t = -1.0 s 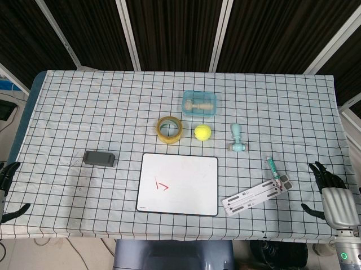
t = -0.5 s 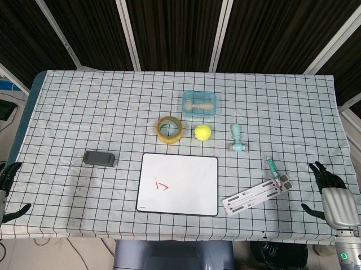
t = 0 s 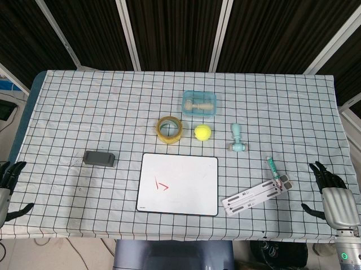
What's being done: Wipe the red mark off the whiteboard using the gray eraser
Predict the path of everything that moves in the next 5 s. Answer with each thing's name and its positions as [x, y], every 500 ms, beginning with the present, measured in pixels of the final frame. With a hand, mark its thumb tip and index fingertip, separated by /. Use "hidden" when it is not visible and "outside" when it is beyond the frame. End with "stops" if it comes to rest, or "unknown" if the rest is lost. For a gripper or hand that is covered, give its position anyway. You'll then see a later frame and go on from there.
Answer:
gray eraser: [99, 159] [99, 159] [99, 159] [99, 159] [99, 159] [99, 159] [100, 159] [101, 159] [113, 159] [141, 167] [159, 174]
left robot hand: [33, 204]/[26, 163] [48, 198]/[49, 156] [68, 183]/[75, 143] [87, 165]/[99, 131] [93, 166]/[104, 137] [96, 165]/[107, 143] [98, 165]/[108, 147] [100, 165]/[109, 147] [111, 166]/[121, 148] [138, 173]/[151, 156] [156, 180]/[170, 164]

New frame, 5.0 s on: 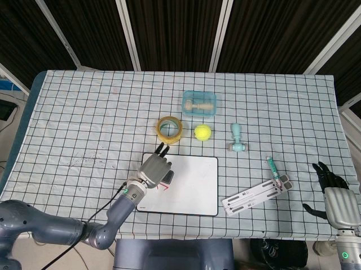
gray eraser: [159, 174] [159, 177] [159, 185] [160, 185] [157, 174] [142, 159] [110, 155] [108, 157] stops
left robot hand: [156, 180]/[170, 164] [156, 183]/[171, 168] [157, 192]/[173, 178] [157, 191]/[174, 178] [155, 180]/[170, 166] [140, 166]/[153, 148] [109, 161]/[120, 143] [107, 163]/[120, 145] [109, 165]/[125, 145] [92, 172]/[110, 140] [64, 192]/[77, 154]

